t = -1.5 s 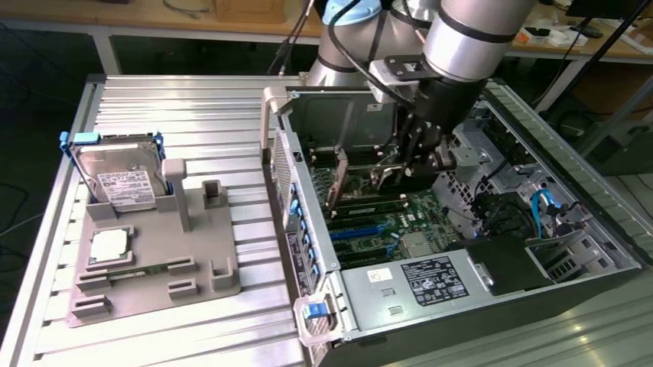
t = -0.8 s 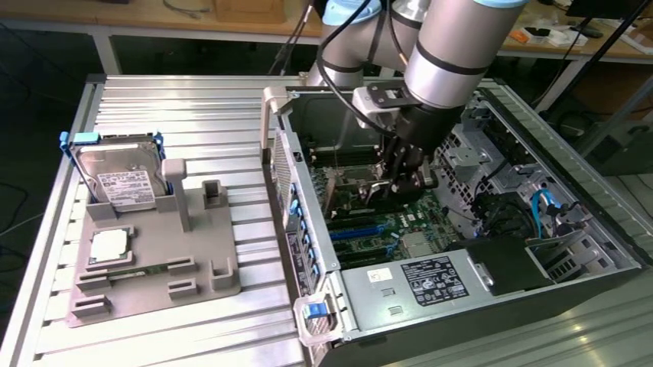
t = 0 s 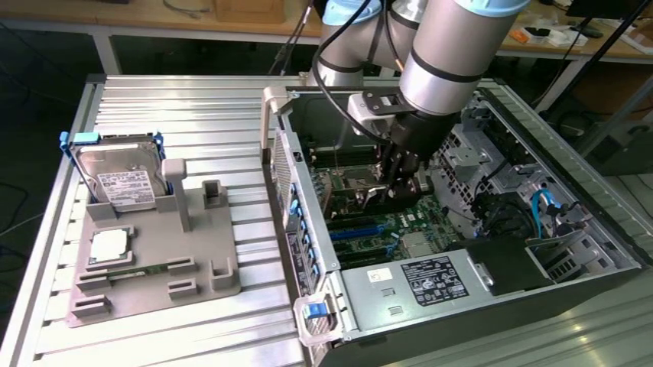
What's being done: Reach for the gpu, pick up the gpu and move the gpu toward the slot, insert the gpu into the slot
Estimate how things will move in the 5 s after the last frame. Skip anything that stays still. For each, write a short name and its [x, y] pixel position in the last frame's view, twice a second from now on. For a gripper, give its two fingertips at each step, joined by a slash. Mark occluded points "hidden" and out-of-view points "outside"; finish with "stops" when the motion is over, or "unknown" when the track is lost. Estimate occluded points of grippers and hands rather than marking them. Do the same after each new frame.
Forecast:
graphics card: [370, 198] [370, 198] [370, 198] [370, 199] [368, 203] [365, 208] [363, 210] stops
gripper: [383, 188]/[388, 197] [383, 188]/[388, 197] [384, 188]/[388, 197] [384, 188]/[388, 197] [382, 192]/[386, 201] [380, 198]/[383, 207] [376, 200]/[380, 210] [374, 203]/[378, 212] stops

